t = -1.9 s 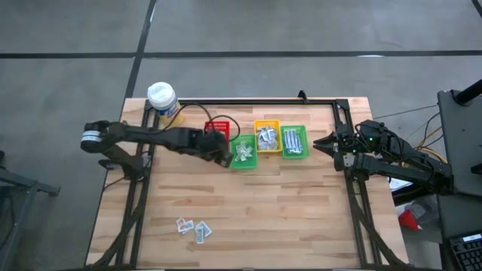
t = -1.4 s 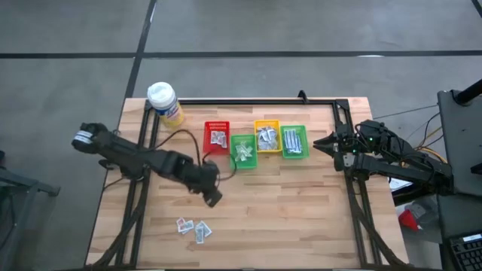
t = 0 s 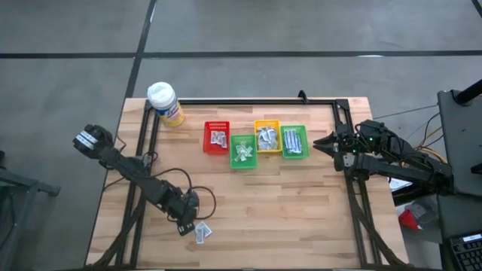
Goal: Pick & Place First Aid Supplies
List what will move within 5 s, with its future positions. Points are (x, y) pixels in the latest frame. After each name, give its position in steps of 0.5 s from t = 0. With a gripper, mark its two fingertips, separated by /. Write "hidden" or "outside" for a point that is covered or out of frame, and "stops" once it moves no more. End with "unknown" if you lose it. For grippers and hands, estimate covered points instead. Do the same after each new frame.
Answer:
robot's left gripper: (188, 218)/(190, 224) (190, 222)/(192, 228) (188, 222)/(191, 227) (191, 221)/(191, 222) (199, 221)/(199, 221) (218, 196)/(218, 196) (224, 147)/(224, 147) (217, 120)/(217, 120) (221, 126)/(221, 126) (221, 137)/(221, 137) (221, 137)/(221, 137)

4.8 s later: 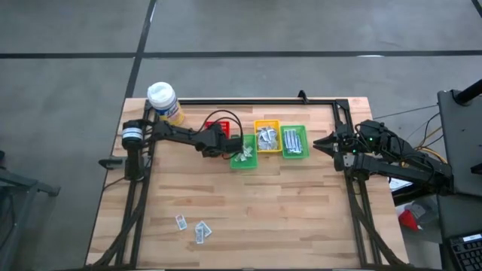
robot's left gripper: (221, 137)/(221, 137) (219, 137)/(222, 137) (222, 139)/(228, 140) (221, 178)/(226, 180) (195, 210)/(201, 211) (186, 216)/(193, 216) (181, 217)/(187, 216) (182, 216)/(189, 215) stops

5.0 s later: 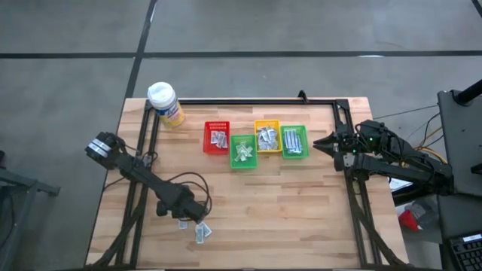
white sachet with red mark: (182, 222) hidden hidden hidden hidden hidden hidden hidden hidden (212, 143) hidden
robot's left gripper: (185, 216)/(187, 216) (187, 216)/(187, 216) (204, 202)/(204, 202) (212, 168)/(212, 168) (216, 137)/(216, 137) (213, 119)/(213, 119) (216, 125)/(216, 125) (219, 134)/(219, 134) (220, 135)/(220, 135) (217, 136)/(223, 136) (224, 150)/(230, 151)

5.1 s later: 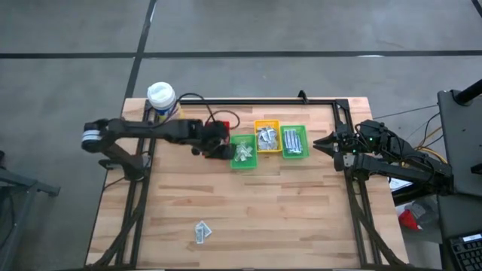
robot's left gripper: (224, 155)/(230, 156) (218, 194)/(224, 196) (207, 211)/(212, 216) (202, 222)/(203, 230) (202, 224)/(202, 232) (203, 228)/(202, 236) (204, 229)/(203, 233) (203, 232)/(203, 232) (202, 235)/(202, 235) (206, 231)/(206, 231) (205, 230)/(205, 232)

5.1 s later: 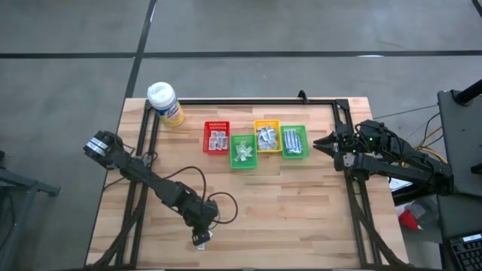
small white sachet: (201, 242) hidden (201, 242) (201, 242) (201, 243) (205, 236) (216, 208) (221, 193) hidden hidden hidden
robot's left gripper: (206, 230)/(207, 235) (205, 238)/(205, 246) (200, 235)/(201, 243) (204, 234)/(203, 242) (207, 237)/(207, 241) (205, 239)/(205, 239) (206, 223)/(206, 223) (218, 159)/(218, 159) (213, 124)/(213, 124) (218, 117)/(218, 117) (218, 120)/(218, 120)

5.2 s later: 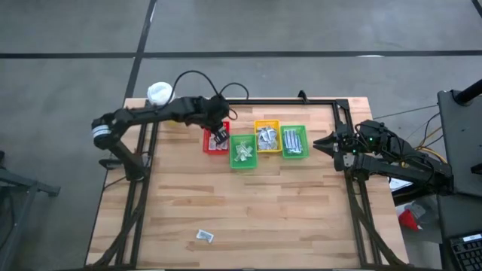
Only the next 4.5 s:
robot's left gripper: (220, 123)/(220, 123) (219, 133)/(219, 133) (220, 135)/(220, 135) (222, 134)/(222, 134) (221, 132)/(223, 135) (206, 150)/(210, 154) (202, 189)/(206, 194) (207, 211)/(213, 216) (197, 226)/(204, 230) (195, 231)/(202, 234)

